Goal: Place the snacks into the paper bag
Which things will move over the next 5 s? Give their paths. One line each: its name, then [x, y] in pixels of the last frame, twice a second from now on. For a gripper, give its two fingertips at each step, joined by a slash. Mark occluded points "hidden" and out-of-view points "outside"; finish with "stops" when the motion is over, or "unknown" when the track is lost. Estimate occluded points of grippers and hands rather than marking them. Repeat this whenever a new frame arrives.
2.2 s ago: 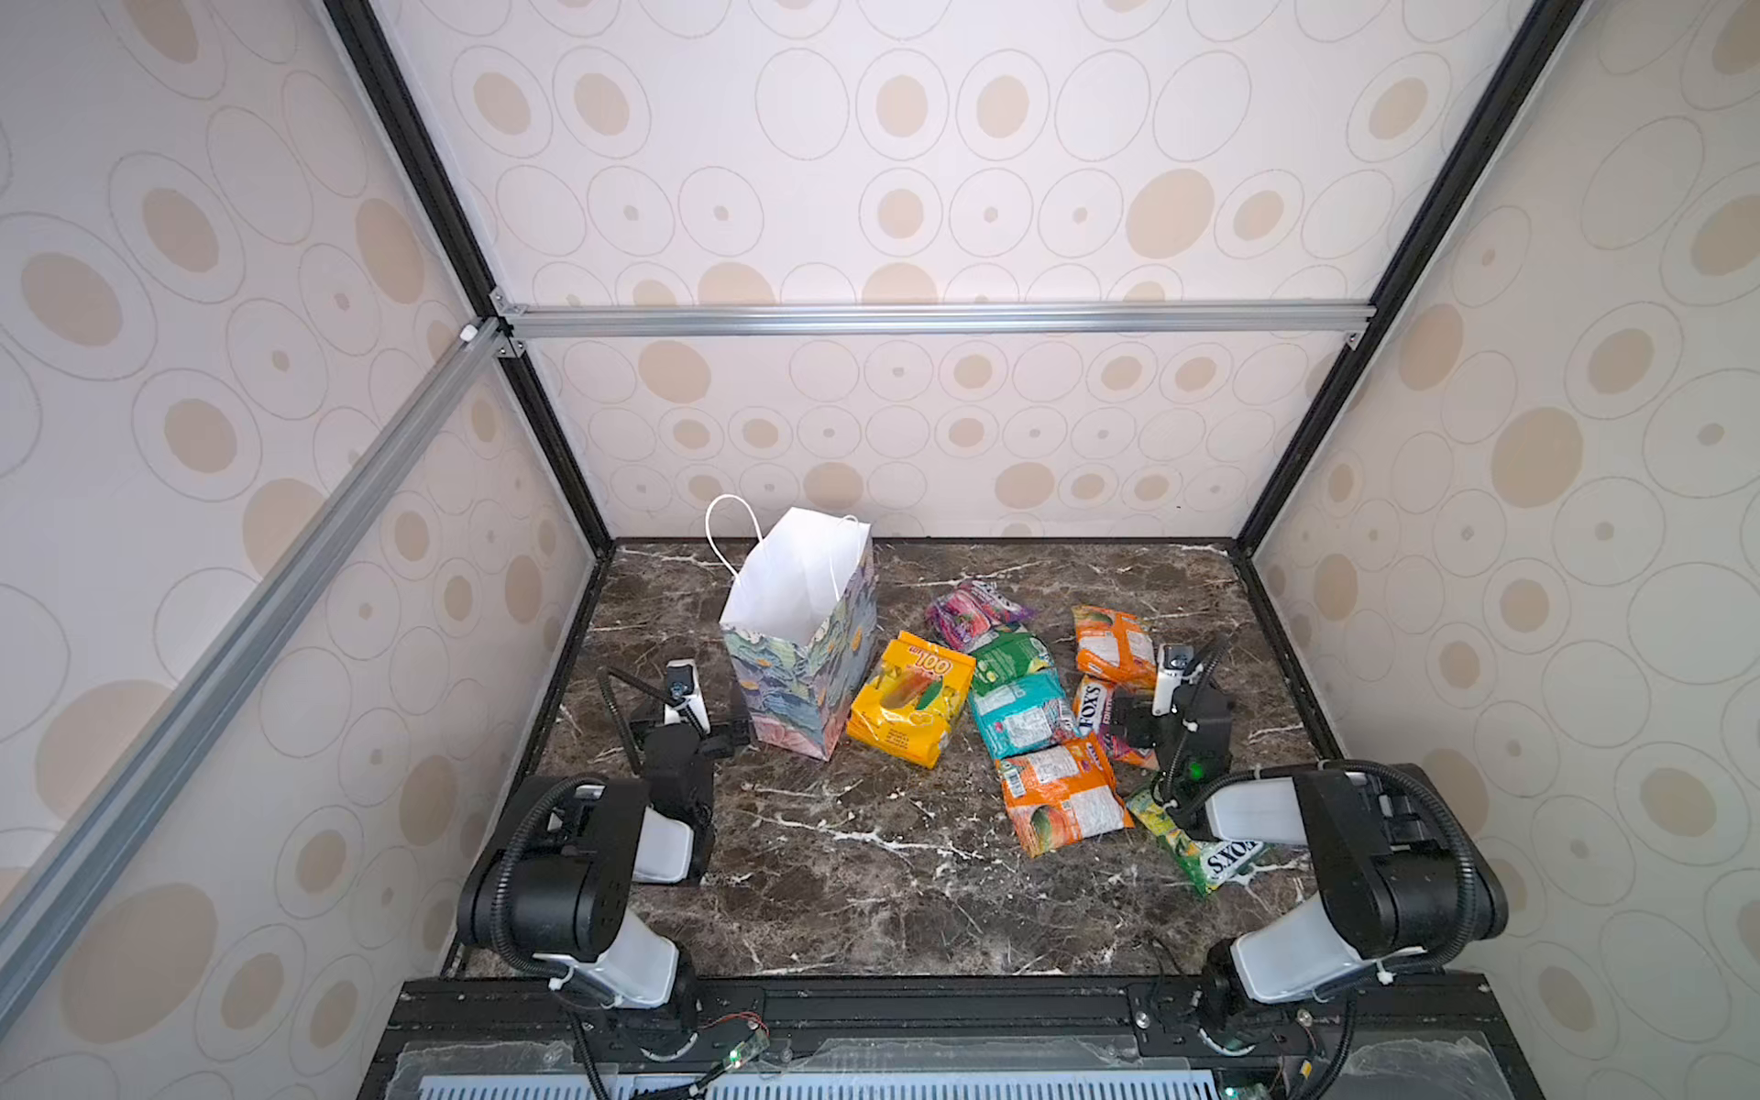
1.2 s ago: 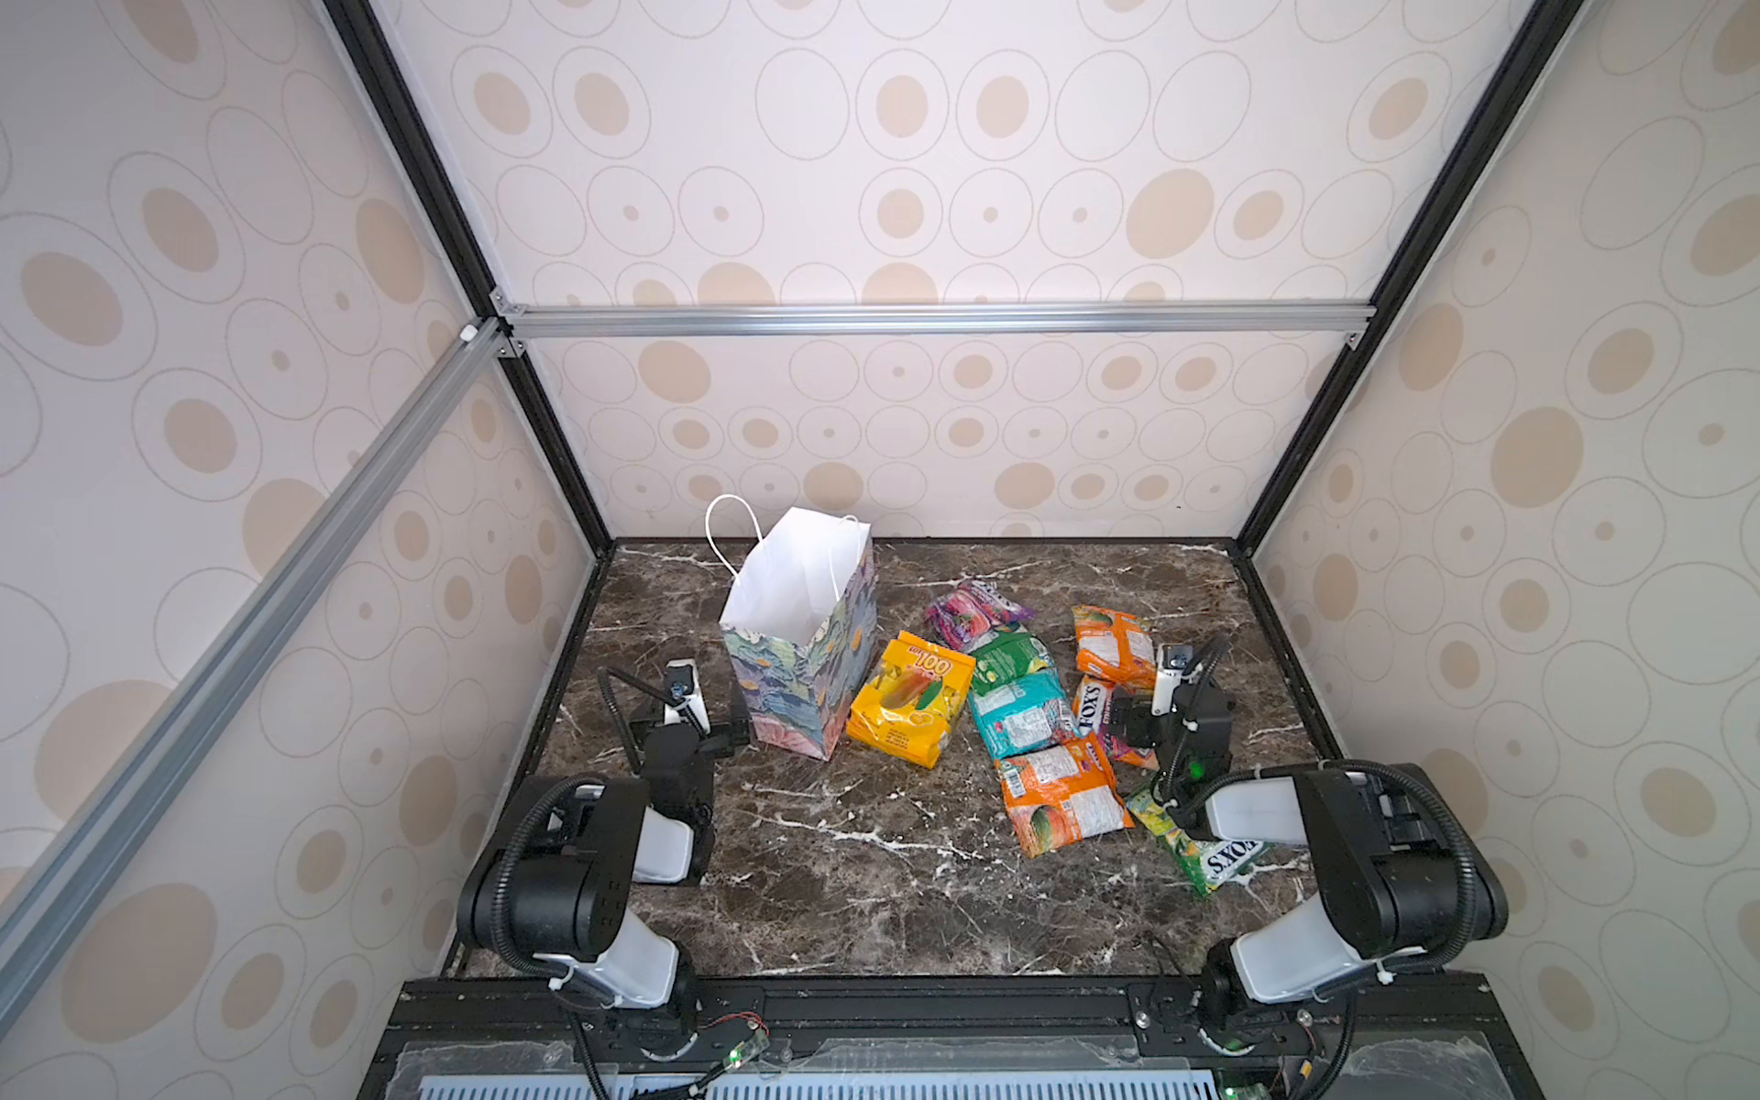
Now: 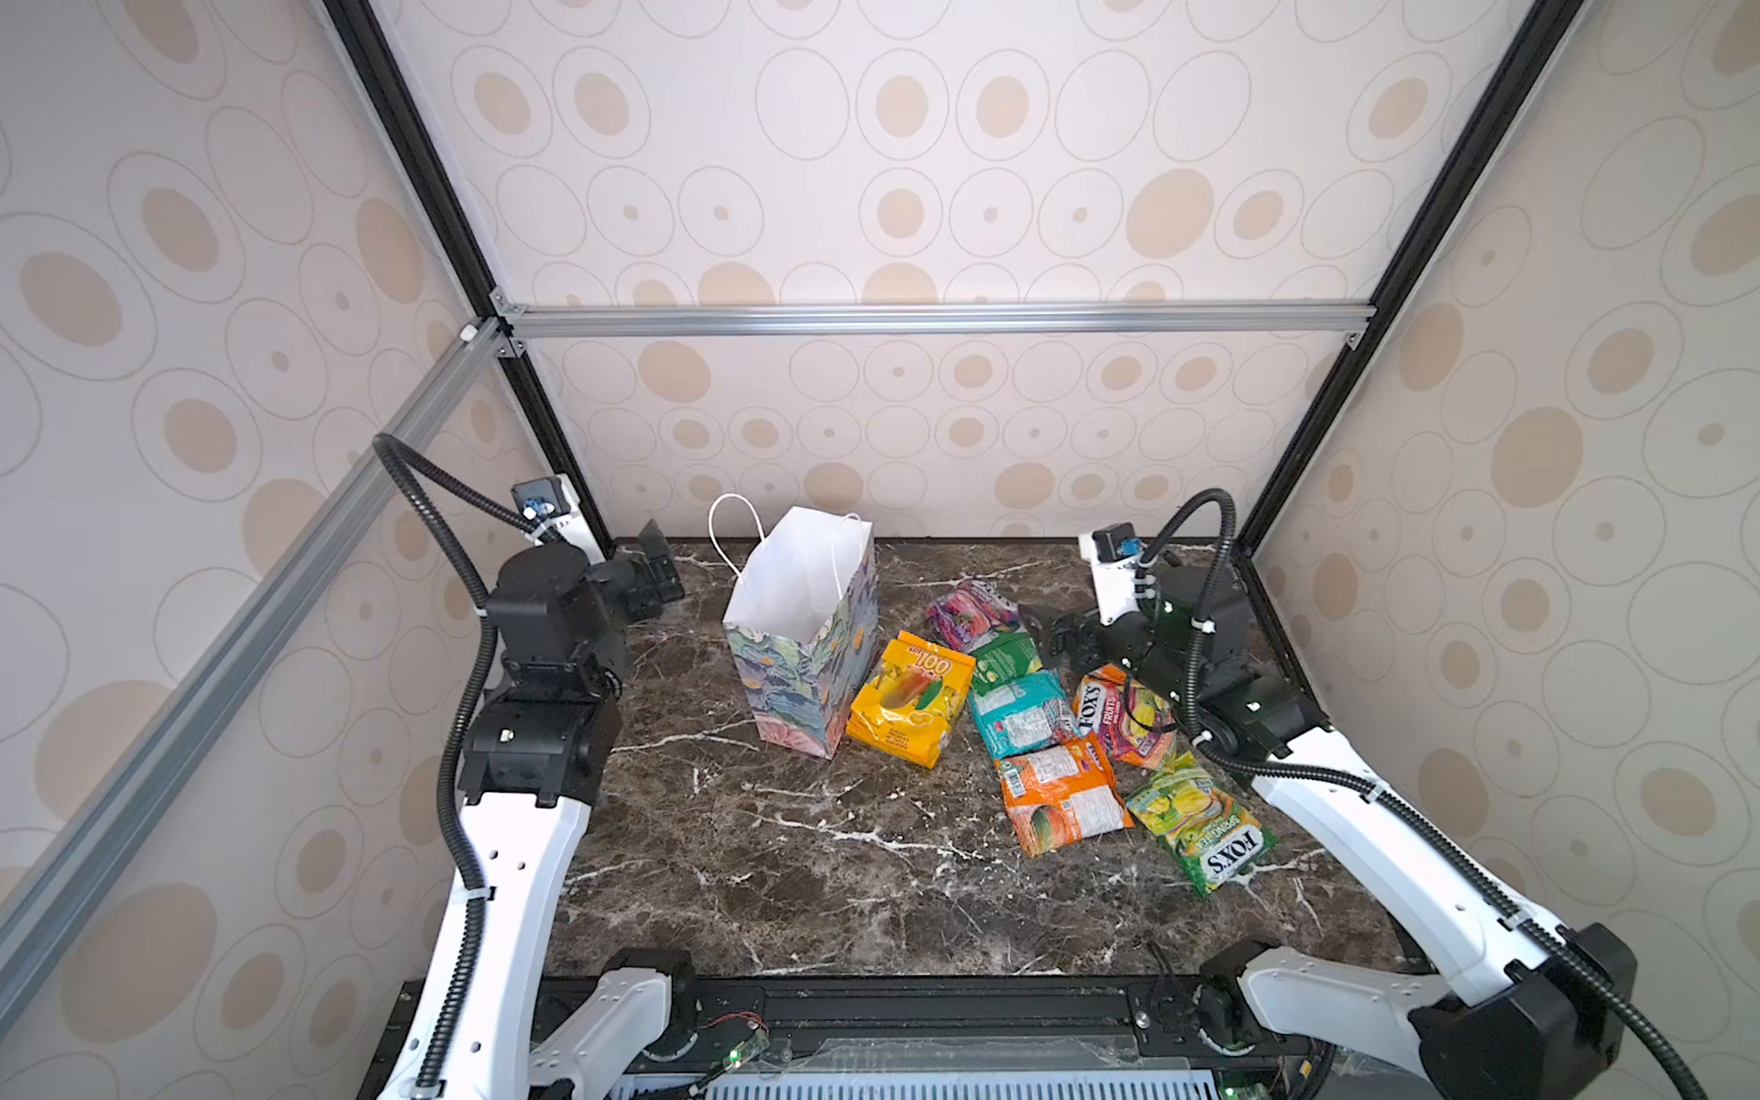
left gripper: [652, 520]/[677, 572] [731, 517]/[740, 561] [743, 503]/[756, 547] [750, 529]/[759, 549] [751, 542]/[758, 554] stops
right gripper: [1045, 652]/[1053, 613] [927, 649]/[938, 611] [916, 637]/[927, 603] [916, 635]/[927, 602] [932, 656]/[941, 623] [951, 682]/[960, 649] [941, 704]/[957, 668] stops

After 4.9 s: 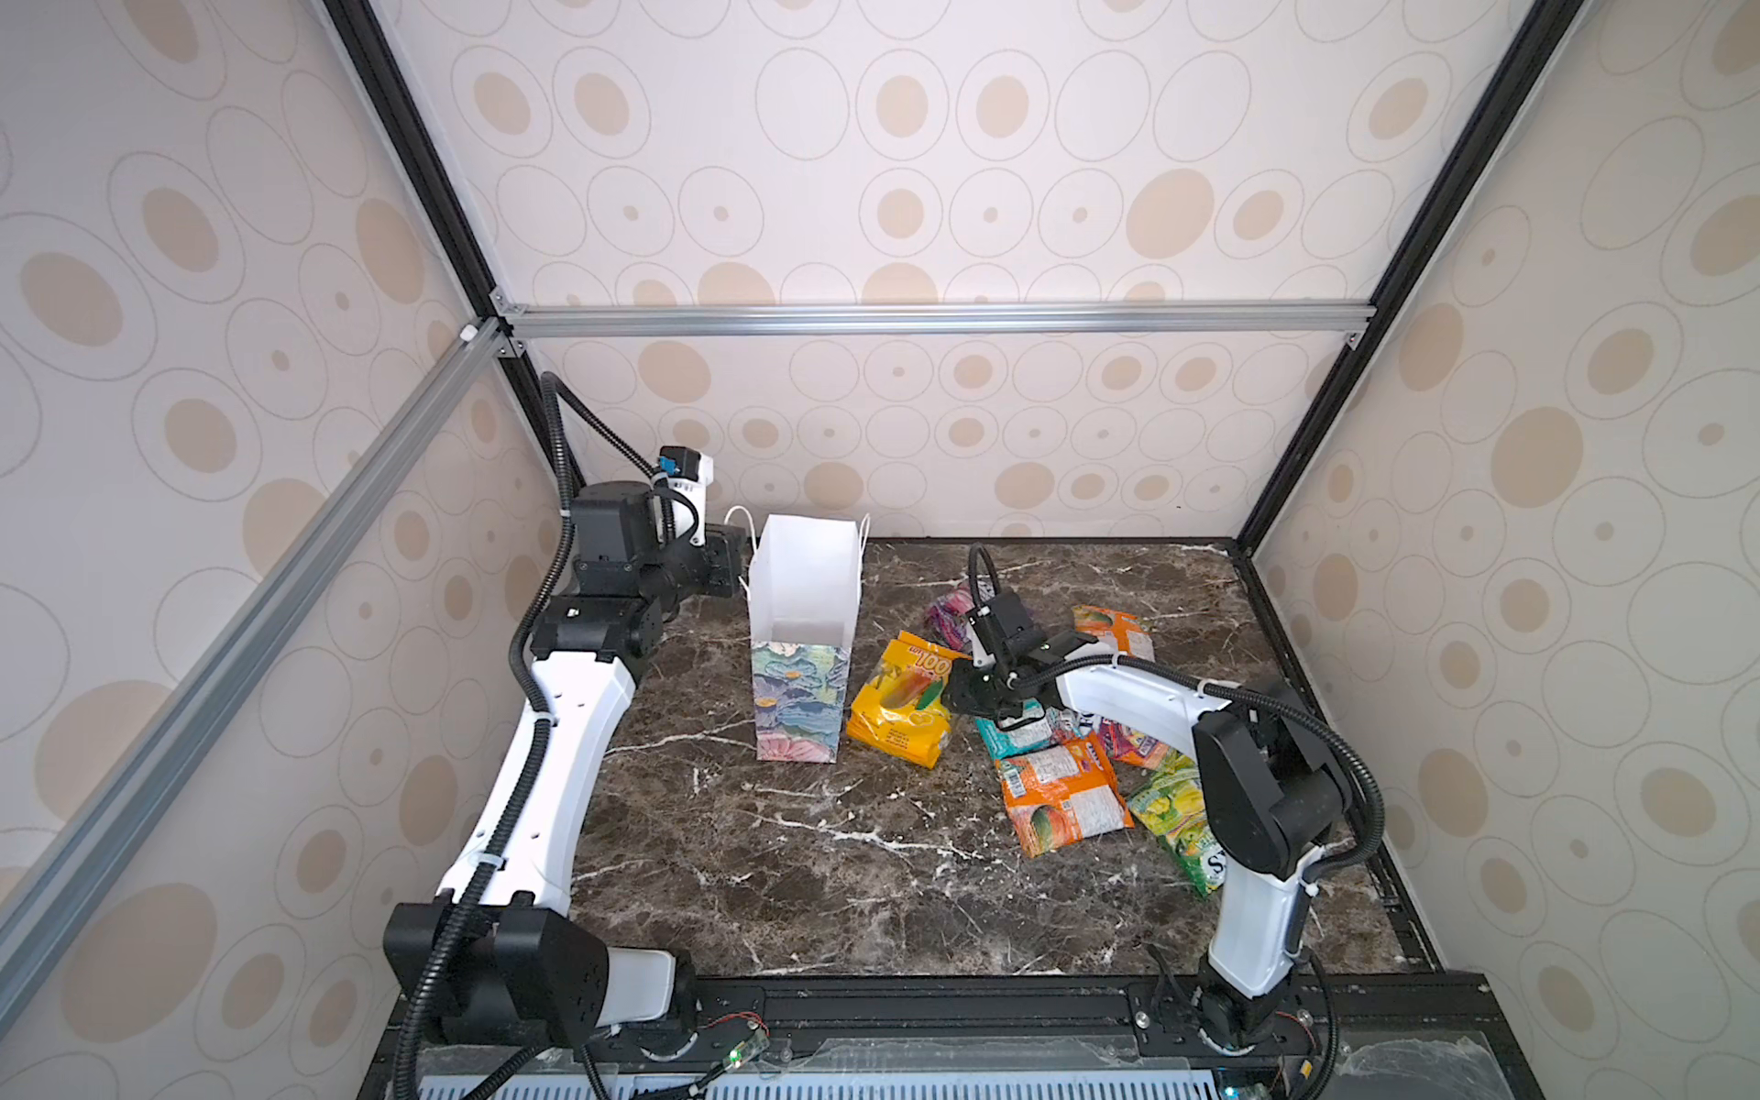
yellow mango snack packet: [910, 698] [910, 698] [910, 698] [910, 698] [909, 698] [908, 698] [906, 698] [910, 698] [917, 694] [945, 684] [952, 654]
right gripper: [941, 704]/[954, 674] [949, 696]/[954, 685] [948, 692]/[954, 675] [946, 688]/[954, 665] [929, 700]/[946, 664] [920, 713]/[941, 679] [932, 708]/[941, 690] [939, 705]/[943, 695] [945, 691]/[948, 683] [953, 674]/[955, 666] [955, 643]/[958, 635]

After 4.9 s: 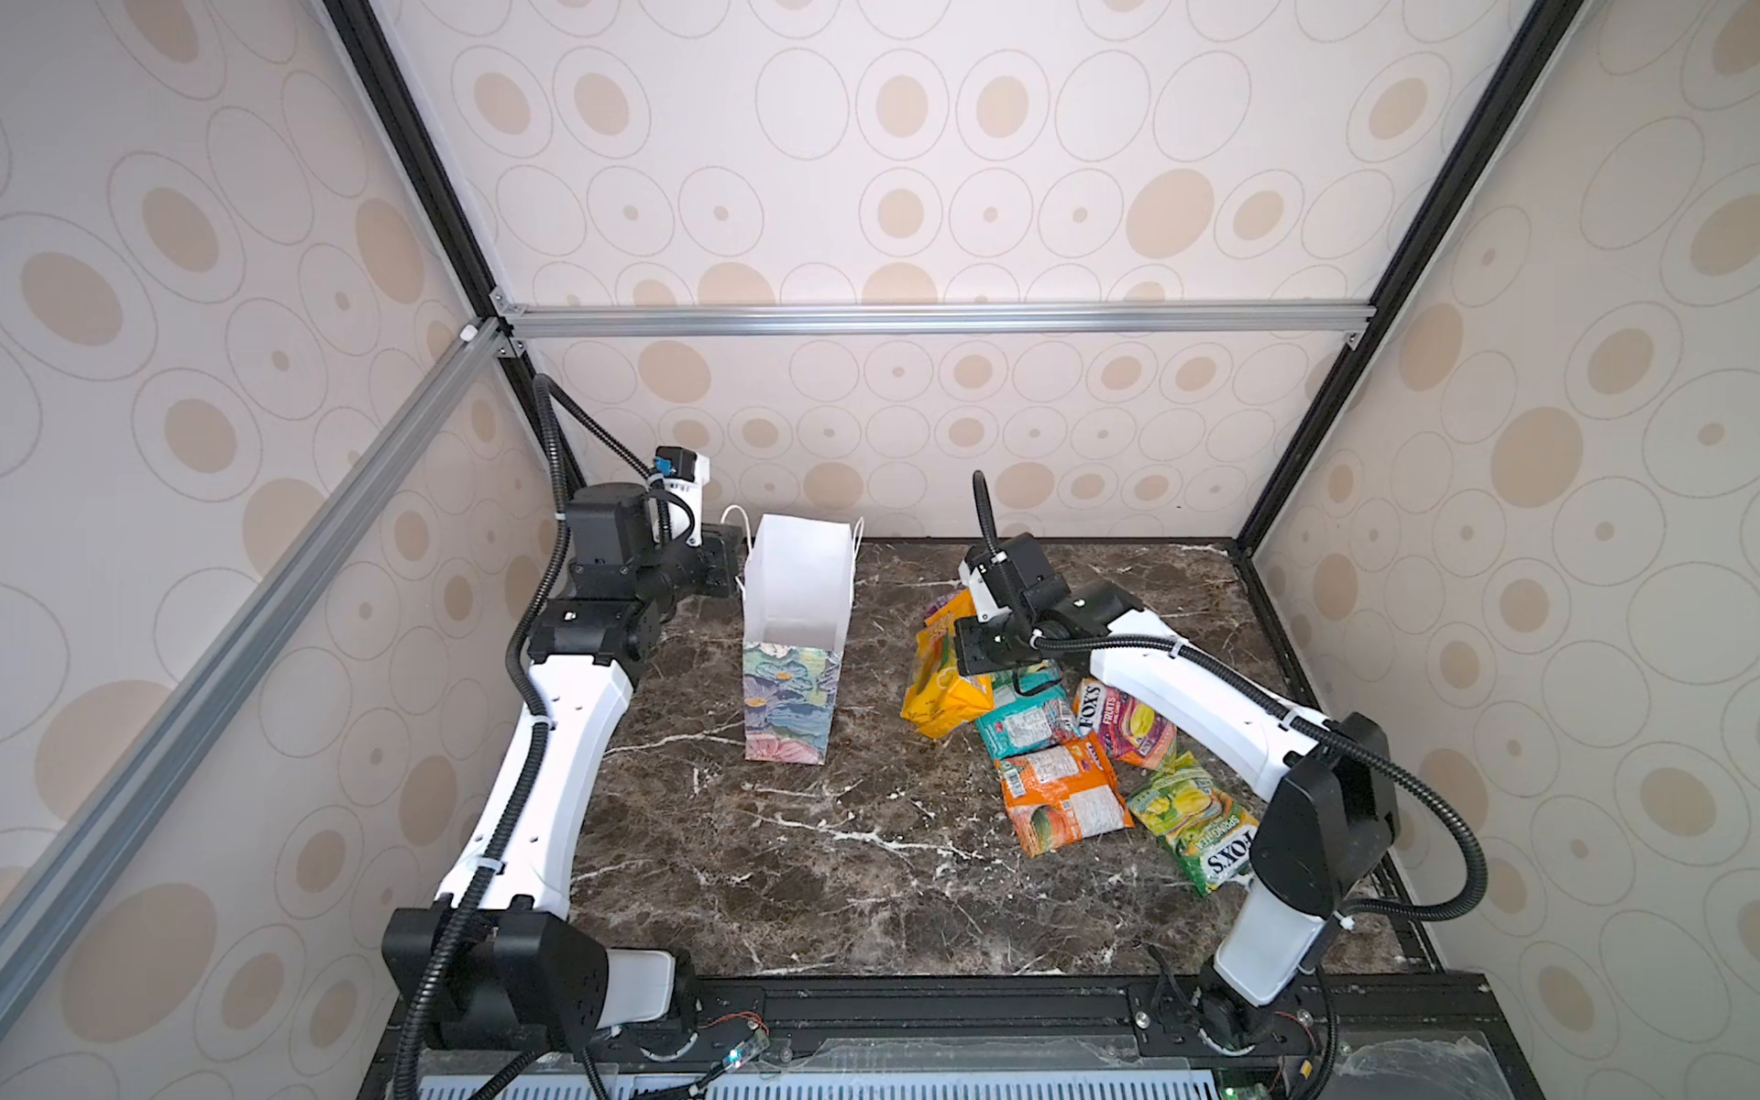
yellow mango snack packet: [951, 663] [954, 621] [957, 561] [959, 655] [960, 674] [960, 674] [958, 675] [955, 677] [951, 679] [968, 662] [969, 611]
right gripper: [954, 652]/[957, 643] [960, 608]/[963, 599] [963, 531]/[965, 522] [951, 533]/[954, 525] [961, 590]/[960, 572] [976, 660]/[972, 631] [981, 686]/[977, 658] [980, 684]/[978, 665] [979, 682]/[979, 671] [985, 660]/[985, 649] [987, 618]/[987, 609]

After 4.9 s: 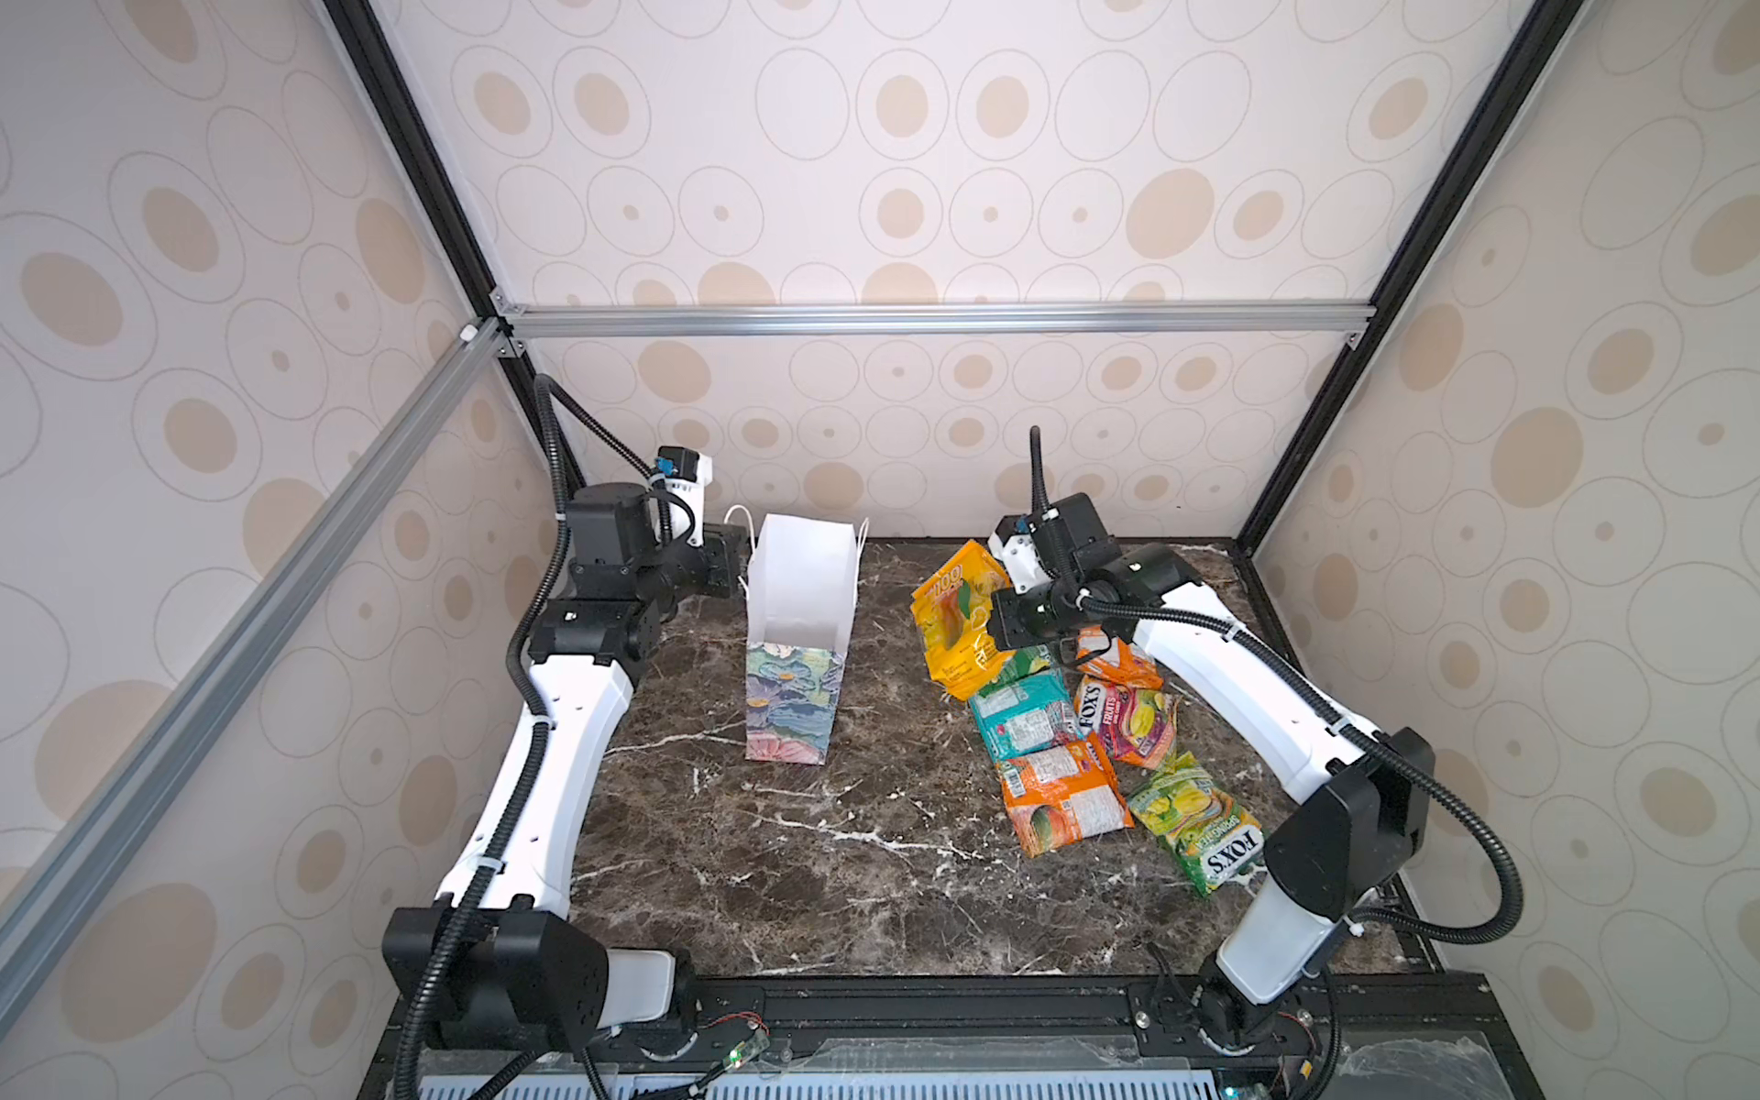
yellow mango snack packet: [971, 619] [960, 561] [933, 491] [890, 462] [839, 491] [833, 516] [831, 541] [836, 559] [835, 606] [834, 653] [830, 677]
right gripper: [987, 624]/[987, 616] [985, 575]/[985, 566] [964, 517]/[964, 509] [919, 496]/[919, 487] [865, 526]/[865, 518] [847, 552]/[847, 544] [826, 582]/[826, 573] [816, 598]/[817, 589] [811, 609]/[816, 596] [805, 620]/[814, 603] [807, 615]/[818, 587]

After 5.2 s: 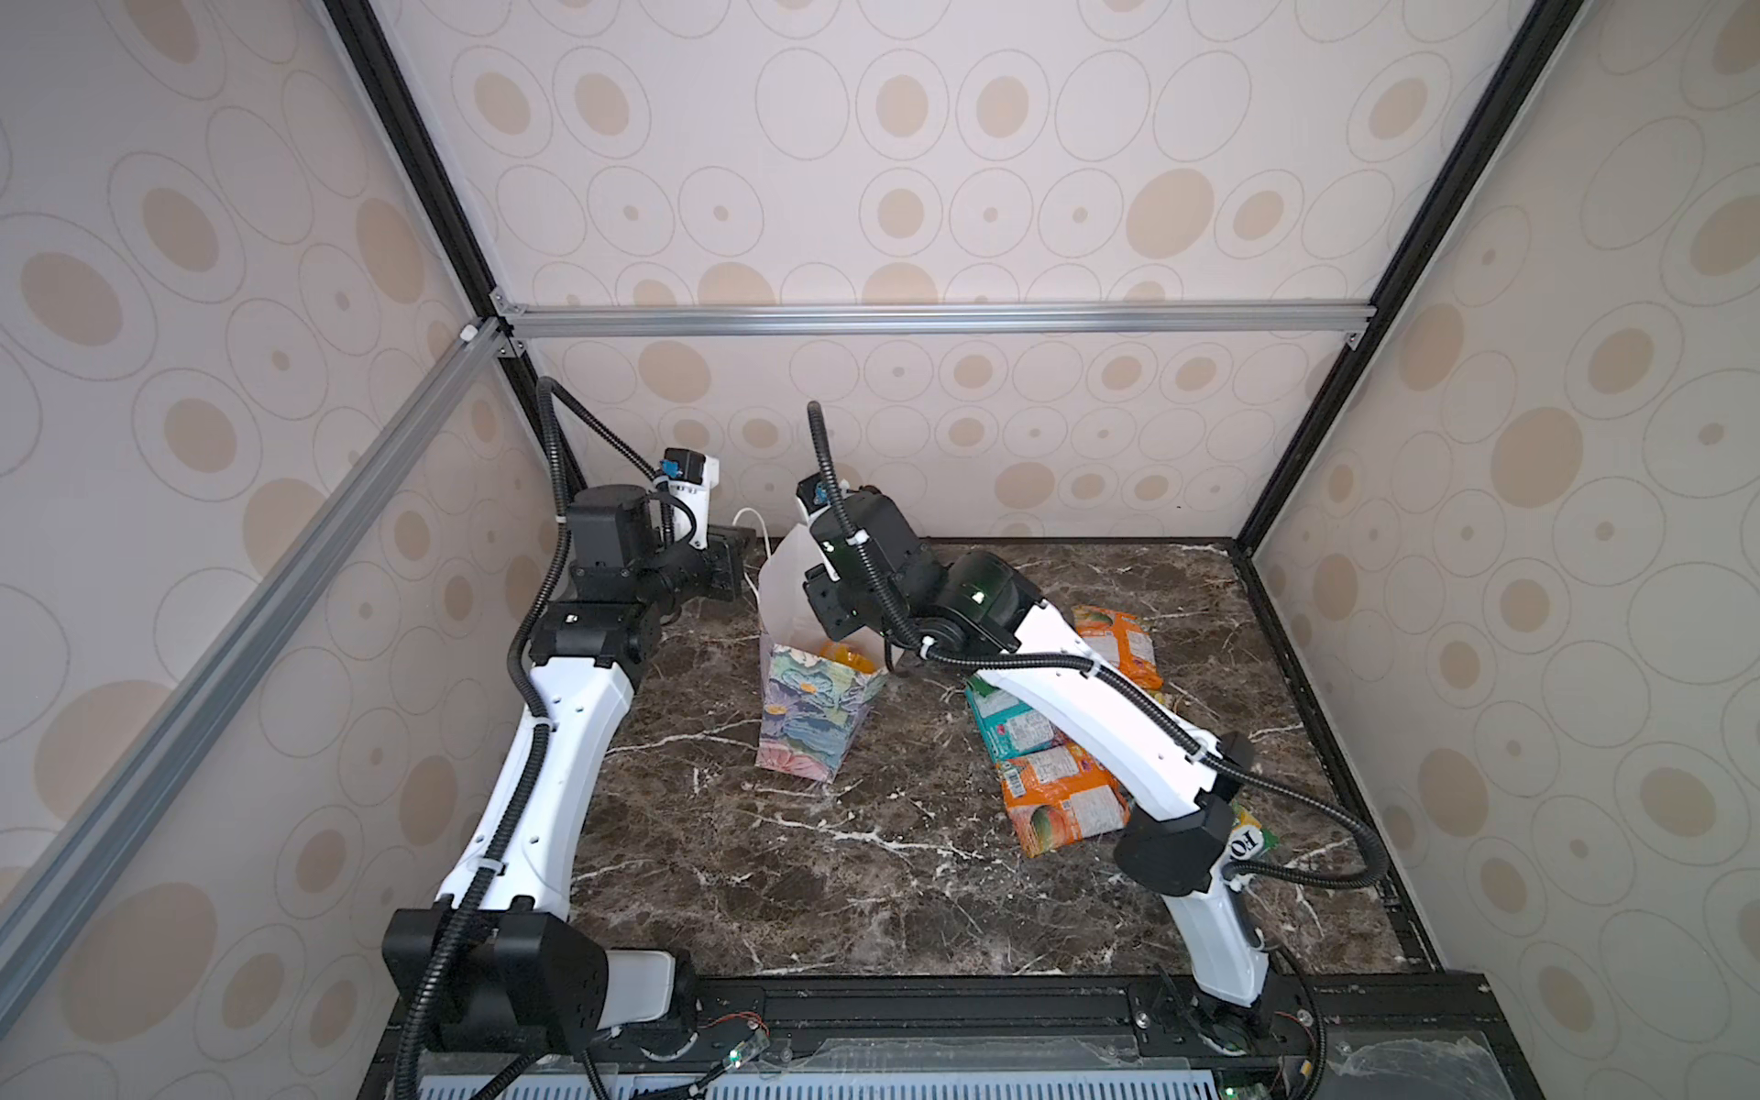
right gripper: [809, 611]/[819, 577] [899, 607]/[905, 575] [907, 621]/[913, 591] [893, 599]/[900, 573] [902, 591]/[908, 565] [985, 630]/[993, 599] [1080, 696]/[1086, 663] [1086, 755]/[1095, 722] stops

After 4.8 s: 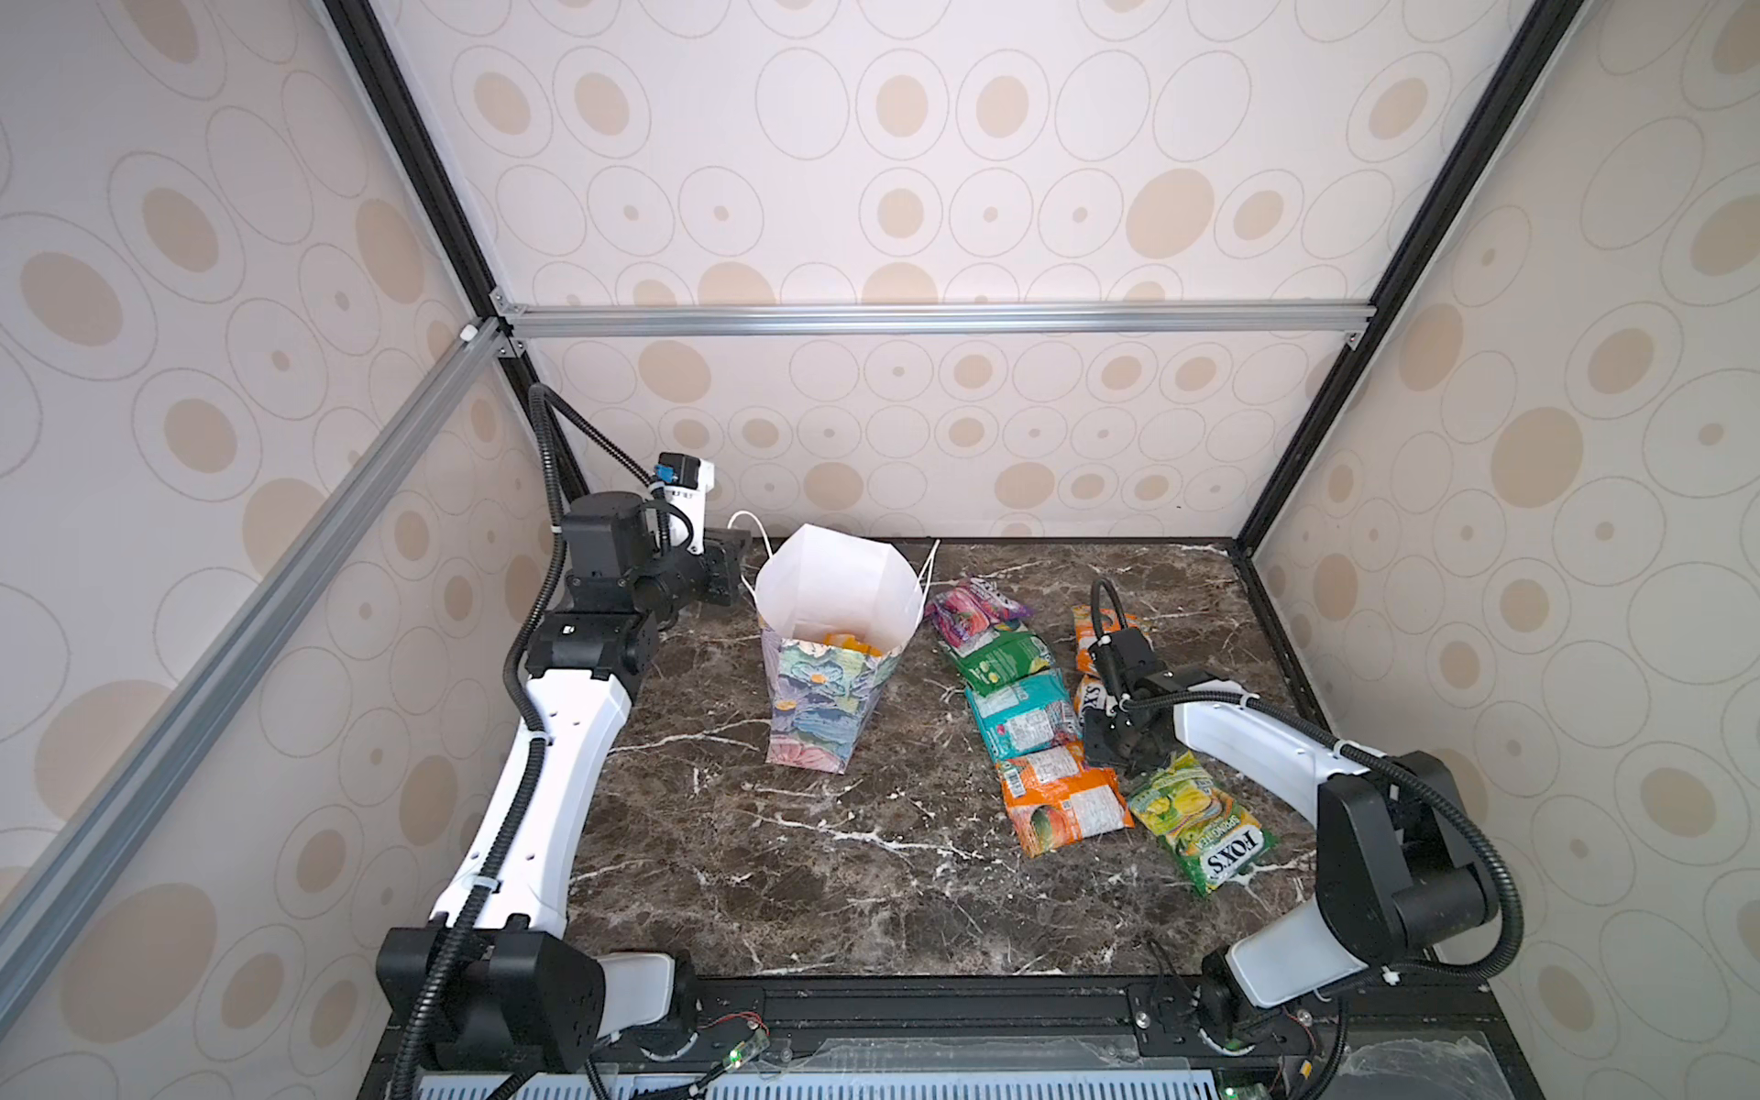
orange and white snack packet: [1061, 795] [1062, 795] [1064, 795] [1066, 797] [1069, 787] [1078, 751] [1081, 732] [1084, 715] [1073, 689] [1051, 653] [1001, 611]
right gripper: [1081, 762]/[1092, 731] [1078, 761]/[1089, 735] [1078, 755]/[1085, 743] [1082, 754]/[1088, 745] [1086, 735]/[1089, 727] [1088, 705]/[1091, 696] [1087, 692]/[1090, 683] [1083, 682]/[1086, 674] [1073, 660]/[1076, 651] [1055, 615]/[1058, 607] [1012, 572]/[1015, 564]

